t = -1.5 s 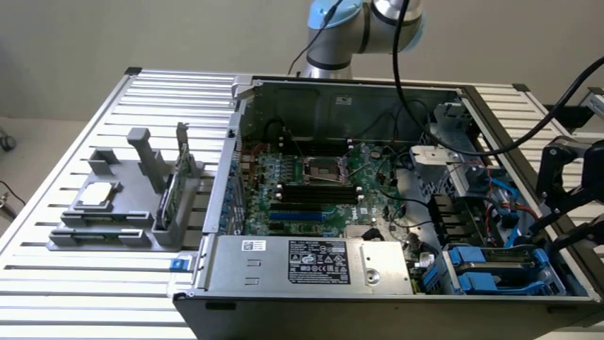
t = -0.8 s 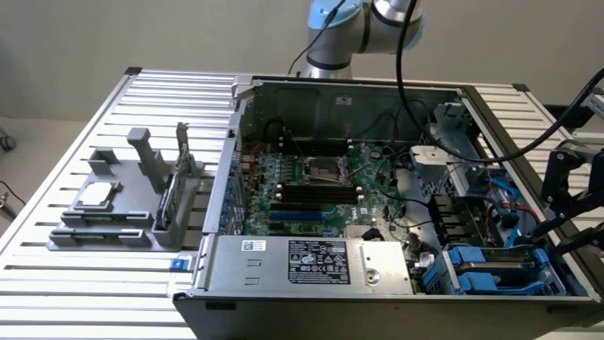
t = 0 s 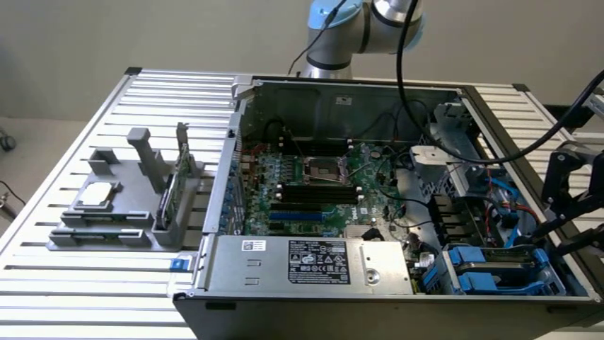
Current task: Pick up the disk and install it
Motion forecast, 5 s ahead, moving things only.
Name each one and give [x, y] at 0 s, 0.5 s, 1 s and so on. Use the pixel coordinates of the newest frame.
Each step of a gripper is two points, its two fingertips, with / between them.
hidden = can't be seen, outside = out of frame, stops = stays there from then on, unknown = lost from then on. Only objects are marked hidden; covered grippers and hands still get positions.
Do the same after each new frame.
gripper: [555, 252]/[537, 236] [552, 252]/[535, 237] [551, 253]/[534, 237] [550, 254]/[534, 237] [547, 255]/[532, 237] [536, 253]/[522, 236] [533, 254]/[519, 237] stops

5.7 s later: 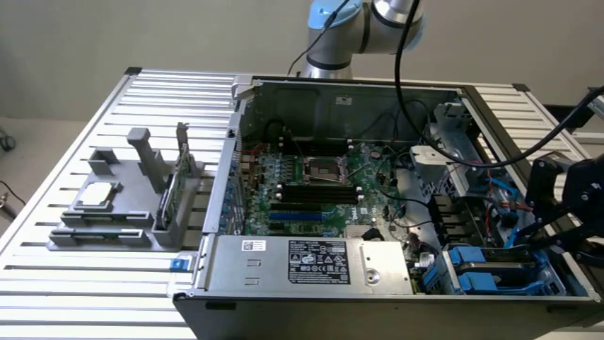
gripper: [531, 250]/[519, 235] [526, 246]/[522, 241] [525, 246]/[522, 241] [523, 244]/[519, 239] [520, 244]/[516, 239] [519, 243]/[516, 238] [520, 243]/[516, 237] [517, 242]/[514, 237] [513, 242]/[510, 237] [511, 242]/[507, 237] [508, 243]/[505, 238]

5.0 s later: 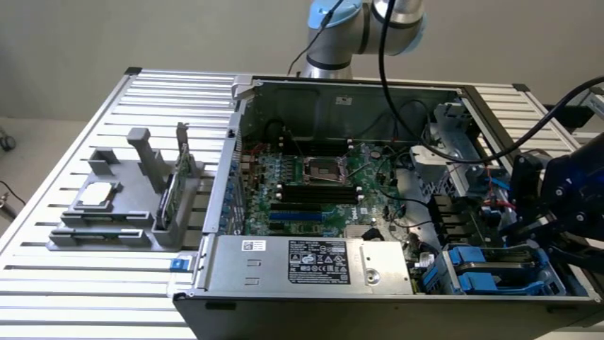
gripper: [508, 243]/[505, 238] [508, 244]/[504, 239] [507, 244]/[504, 239] [506, 245]/[503, 240] [507, 246]/[504, 241] [508, 248]/[505, 243] [509, 250]/[507, 244] [510, 252]/[507, 246] stops

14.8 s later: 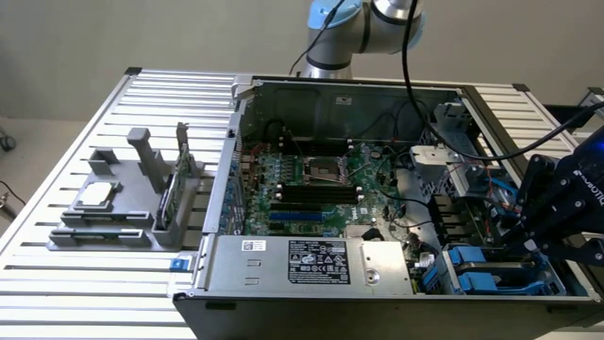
gripper: [509, 252]/[507, 247] [509, 253]/[507, 248] [508, 254]/[506, 249] [507, 255]/[505, 250] [507, 256]/[505, 250] [507, 256]/[505, 250] [507, 256]/[505, 250] [511, 257]/[506, 245] [505, 255]/[501, 243] [491, 255]/[486, 243] [485, 255]/[480, 243]

